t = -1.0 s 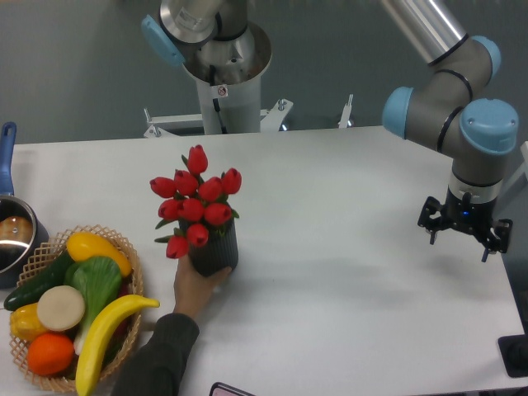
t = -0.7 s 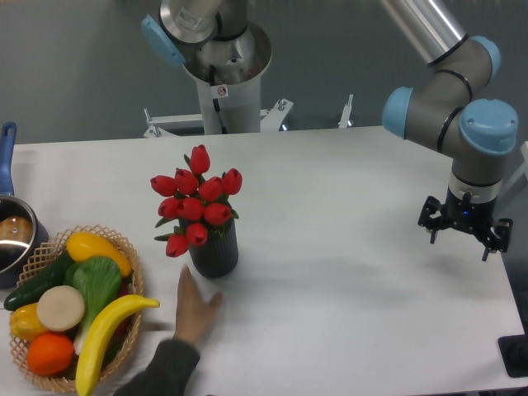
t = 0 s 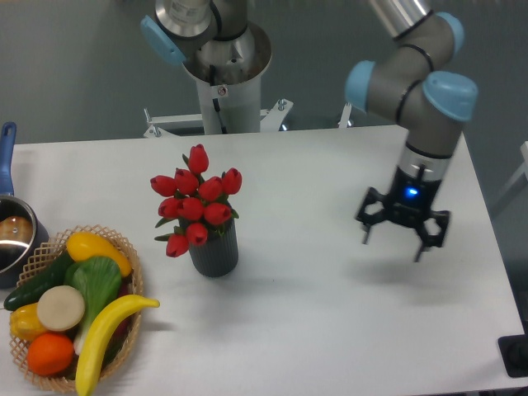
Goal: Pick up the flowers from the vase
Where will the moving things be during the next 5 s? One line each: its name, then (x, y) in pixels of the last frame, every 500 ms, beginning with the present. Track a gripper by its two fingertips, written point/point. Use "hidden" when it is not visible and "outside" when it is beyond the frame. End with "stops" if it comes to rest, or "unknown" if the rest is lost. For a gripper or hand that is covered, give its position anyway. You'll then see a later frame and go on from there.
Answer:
red tulip bouquet: (196, 201) (196, 201) (196, 201) (191, 203) (186, 205) (186, 194) (184, 153) (209, 120) (294, 135) (392, 210) (411, 237)
gripper: (408, 252)/(362, 237) (325, 235)/(283, 209) (246, 210)/(209, 177) (204, 219)/(172, 183) (202, 214)/(202, 214) (197, 201)/(197, 201) (193, 162)/(193, 162) (210, 133)/(210, 133) (295, 140)/(295, 140) (384, 206)/(384, 206) (406, 219)/(406, 219)

